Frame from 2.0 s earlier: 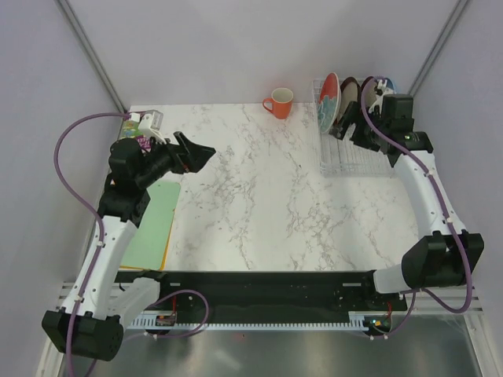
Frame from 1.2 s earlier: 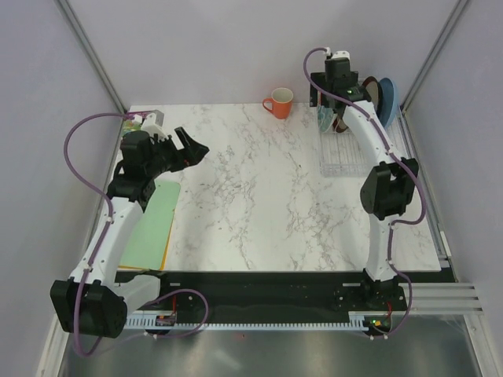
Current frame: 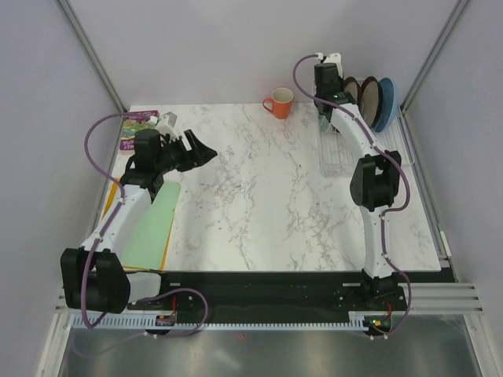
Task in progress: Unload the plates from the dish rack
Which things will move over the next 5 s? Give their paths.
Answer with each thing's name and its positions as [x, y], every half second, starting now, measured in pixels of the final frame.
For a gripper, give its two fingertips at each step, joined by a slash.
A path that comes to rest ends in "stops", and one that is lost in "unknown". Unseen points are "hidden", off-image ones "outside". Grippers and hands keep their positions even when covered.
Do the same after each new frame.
red and teal floral plate: [328, 103] hidden [305, 78] [273, 144] [261, 155] [253, 161] [253, 166] [228, 160] [219, 151] [217, 148] [217, 147]
robot's left gripper: [200, 157]/[216, 152] [202, 161]/[220, 155] [209, 159]/[223, 153] [216, 153]/[224, 148] [217, 157]/[224, 152] [232, 160]/[235, 157] [235, 160]/[235, 160] [207, 156]/[208, 155] [201, 146]/[201, 145] [197, 151]/[203, 145] [193, 154]/[201, 146]
robot's right gripper: [339, 96]/[339, 96] [335, 92]/[335, 92] [335, 69]/[335, 69] [296, 141]/[296, 141] [287, 145]/[287, 145] [279, 155]/[279, 155] [273, 148]/[297, 149] [307, 116]/[337, 118] [331, 110]/[360, 115] [341, 99]/[368, 101] [348, 93]/[374, 94]

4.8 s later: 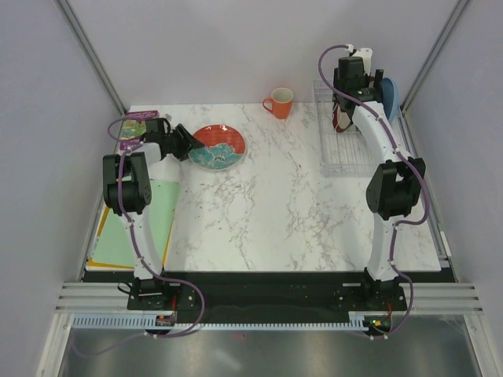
cream plate with dark red rim: [348, 104] [347, 104] [347, 104] hidden hidden [308, 111] [282, 141] [261, 157] [263, 158] [245, 155] [226, 146]
robot's left gripper: [196, 153]/[203, 145] [184, 161]/[193, 153] [184, 162]/[193, 154] [196, 159]/[206, 152] [195, 160]/[210, 151] [203, 160]/[219, 150] [217, 157]/[228, 149] [237, 162]/[247, 156] [241, 156]/[241, 155] [228, 155]/[228, 155] [200, 140]/[200, 139]
robot's right gripper: [347, 94]/[374, 96] [346, 98]/[371, 99] [355, 99]/[358, 98] [344, 98]/[348, 97] [351, 90]/[355, 90] [356, 88]/[361, 88] [295, 134]/[300, 133] [278, 151]/[282, 151] [278, 152]/[283, 153] [271, 149]/[295, 151] [293, 132]/[320, 134]

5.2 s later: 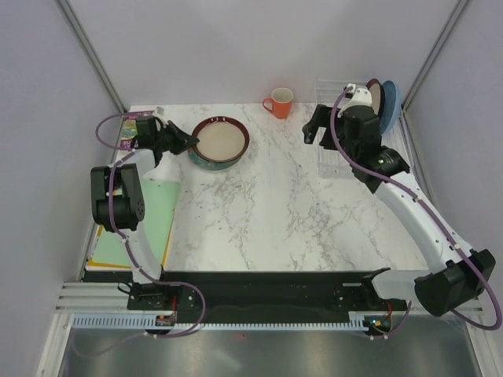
cream plate with dark red rim: [221, 140] [218, 146] stops
cream plate with dark red rim: [370, 107] [370, 107] [370, 107] [370, 107] [370, 107] [370, 107] [370, 106] hidden hidden hidden [307, 118]
robot's left gripper: [198, 140]/[198, 140] [195, 146]/[195, 146] [190, 147]/[200, 137] [187, 150]/[199, 137] [181, 154]/[196, 141] [183, 143]/[199, 131] [194, 147]/[210, 137] [201, 150]/[217, 140] [203, 150]/[219, 140] [206, 150]/[221, 140] [212, 150]/[224, 142]
robot's right gripper: [305, 128]/[332, 131] [324, 122]/[352, 127] [346, 110]/[376, 113] [368, 101]/[396, 106] [364, 91]/[390, 95] [368, 95]/[391, 97] [382, 98]/[384, 98] [374, 97]/[379, 96] [379, 93]/[384, 92] [389, 84]/[394, 84] [357, 89]/[363, 89]

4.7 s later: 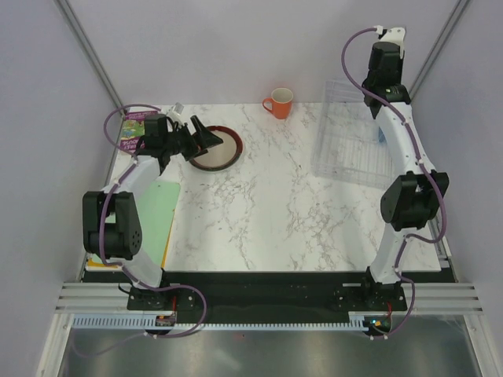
cream plate with dark red rim: hidden [307, 118] [284, 136] [274, 144] [254, 146] [227, 144] [215, 140] [214, 143] stops
robot's left gripper: [208, 150]/[222, 140] [219, 154]/[229, 146] [238, 152]/[246, 147] [253, 151]/[256, 149] [252, 148]/[253, 147] [198, 136]/[200, 134] [198, 141]/[200, 139] [197, 153]/[204, 144] [191, 155]/[204, 143] [179, 161]/[197, 150] [180, 152]/[198, 142]
robot's right gripper: [393, 74]/[398, 74] [323, 108]/[329, 108] [300, 132]/[304, 133] [284, 141]/[288, 141] [280, 140]/[300, 145] [310, 115]/[337, 119] [333, 113]/[361, 120] [356, 110]/[388, 117] [378, 105]/[410, 111] [397, 97]/[429, 103] [400, 96]/[425, 99]

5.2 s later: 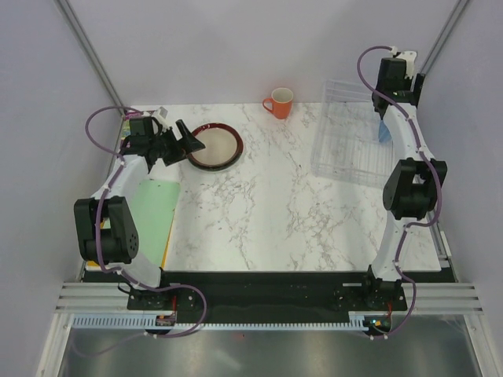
blue plate: [393, 115] [393, 115] [392, 111] [391, 103] [378, 82] [319, 107] [290, 148] [316, 180] [314, 203] [313, 202] [310, 204]
robot's left gripper: [186, 156]/[203, 146] [189, 153]/[205, 144] [191, 154]/[207, 144] [193, 154]/[208, 145] [197, 155]/[211, 146] [209, 153]/[218, 144] [230, 149]/[239, 143] [238, 161]/[247, 153] [254, 169]/[262, 164] [264, 187]/[275, 184] [268, 194]/[281, 193]
robot's right gripper: [392, 99]/[417, 102] [394, 106]/[408, 107] [401, 108]/[401, 108] [396, 95]/[396, 95] [397, 76]/[397, 76] [351, 98]/[351, 98] [307, 121]/[307, 121] [295, 128]/[302, 128] [326, 157]/[347, 159] [331, 204]/[350, 208] [334, 224]/[351, 230]

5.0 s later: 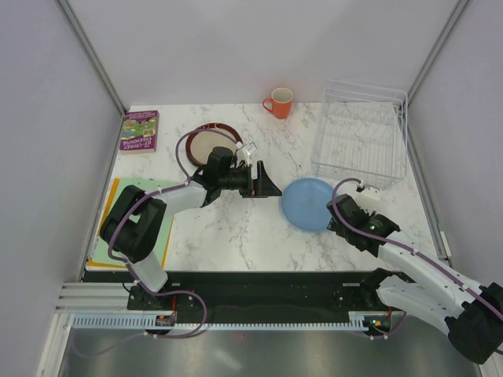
blue plate: [310, 204] [307, 208] [301, 213] [298, 206] [295, 206] [291, 206] [287, 205] [292, 184] [289, 183] [265, 158] [236, 131]
robot's left gripper: [268, 195]/[281, 193] [266, 197]/[279, 196] [265, 197]/[279, 196] [261, 198]/[276, 197] [259, 199]/[276, 198] [259, 200]/[275, 199] [258, 200]/[274, 199] [253, 191]/[270, 189] [266, 183]/[266, 183] [247, 158]/[247, 158] [209, 140]/[209, 139]
robot's right gripper: [334, 223]/[350, 230] [330, 226]/[337, 230] [329, 221]/[329, 221] [327, 209]/[327, 209] [324, 212]/[324, 212] [316, 214]/[321, 215] [315, 211]/[315, 211] [322, 183]/[322, 183] [318, 188]/[318, 188] [305, 182]/[326, 188] [306, 188]/[327, 194]

